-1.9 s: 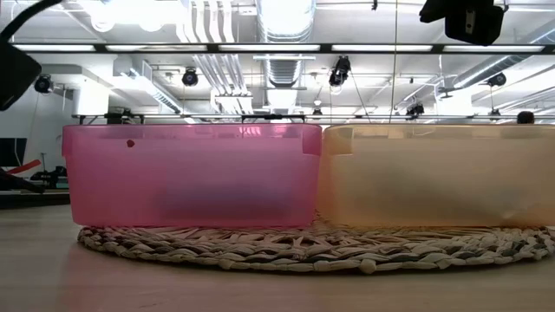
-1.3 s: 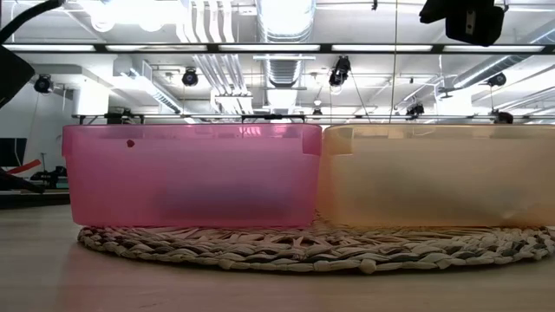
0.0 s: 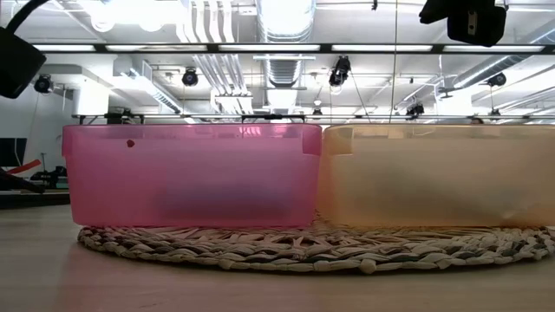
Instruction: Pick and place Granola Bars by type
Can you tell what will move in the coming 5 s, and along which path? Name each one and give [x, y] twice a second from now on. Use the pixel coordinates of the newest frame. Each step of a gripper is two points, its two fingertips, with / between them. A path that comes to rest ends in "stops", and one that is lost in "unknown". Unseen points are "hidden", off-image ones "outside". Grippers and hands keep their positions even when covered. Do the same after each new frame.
blue and white wrapped granola bar: hidden hidden hidden hidden hidden hidden [50, 105] [95, 100] [171, 92] [246, 84] [276, 97]
robot's left gripper: outside outside outside outside outside outside [4, 124]/[10, 119] [186, 101]/[192, 96] [219, 81]/[224, 77] [253, 85]/[258, 81] [285, 94]/[290, 90]
robot's right gripper: [421, 22]/[421, 23] [422, 23]/[422, 23] [422, 26]/[422, 26] [422, 26]/[422, 26] [423, 30]/[423, 30] [423, 31]/[423, 31] [423, 32]/[423, 32] [421, 32]/[421, 32] [420, 33]/[420, 33] [416, 35]/[416, 35] [416, 37]/[416, 37]

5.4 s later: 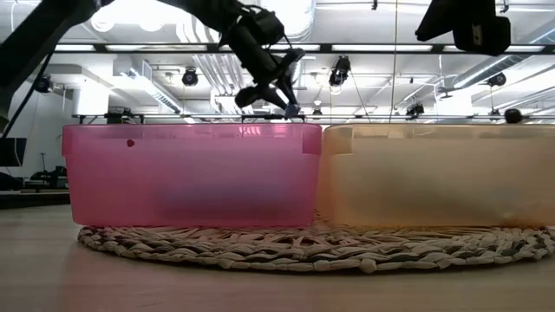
robot's left gripper: [288, 109]/[293, 105] [286, 141]/[291, 137] [282, 158]/[288, 155] [282, 161]/[287, 157] [282, 160]/[288, 157] [279, 162]/[291, 155] [280, 161]/[292, 154] [282, 144]/[286, 141] [281, 92]/[281, 92] [267, 46]/[267, 46] outside

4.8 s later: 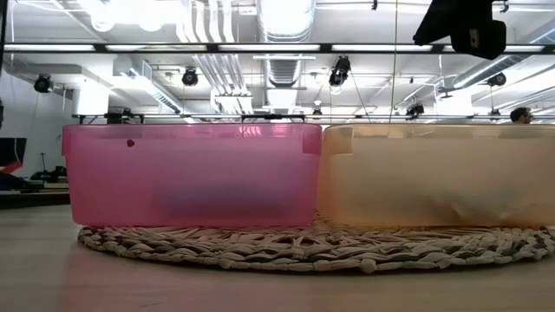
robot's right gripper: [415, 45]/[415, 45] [414, 43]/[414, 43] [410, 37]/[410, 37] stops

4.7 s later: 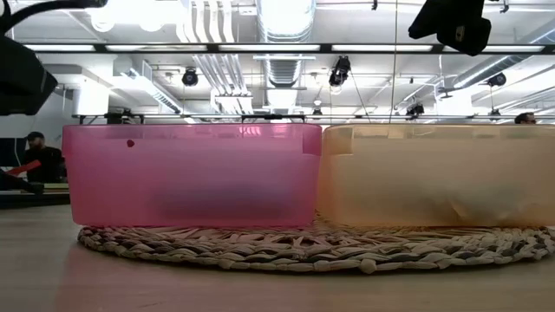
orange and light blue wrapped granola bar: hidden hidden hidden hidden hidden [36, 47] [114, 29] [234, 9] [301, 5] [343, 31] [382, 63]
robot's left gripper: outside outside outside outside outside outside [153, 49]/[162, 41] [258, 19]/[264, 10] outside [364, 6]/outside [378, 63]/[384, 55]
robot's right gripper: [410, 37]/[410, 37] [410, 37]/[410, 37] [410, 37]/[410, 37] [410, 38]/[410, 38] [410, 39]/[410, 39] [410, 39]/[410, 39] outside outside outside outside outside

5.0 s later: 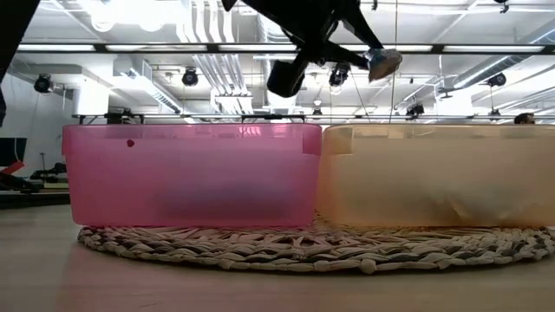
orange and light blue wrapped granola bar: [382, 63] [373, 75] [364, 86] [361, 97] [361, 107] [361, 114] hidden hidden hidden hidden hidden
robot's left gripper: [378, 63]/[384, 55] [371, 75]/[377, 67] [354, 97]/[361, 90] [355, 97]/[361, 90] [355, 96]/[362, 89] [344, 121]/[360, 106] [349, 116]/[363, 102] [369, 90]/[370, 89] [365, 29]/[365, 28] outside outside

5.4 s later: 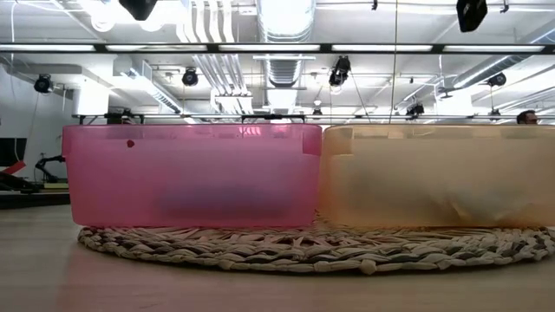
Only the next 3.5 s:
robot's left gripper: outside [144, 0]/outside [119, 11]/[118, 11] [122, 45]/[122, 44] [123, 68]/[122, 67] [122, 73]/[122, 73] [122, 79]/[121, 78] [122, 79]/[121, 79]
robot's right gripper: outside [432, 24]/[432, 24] [446, 34]/[446, 35] [446, 47]/[446, 47] [445, 56]/[445, 56] [442, 59]/[442, 59] stops

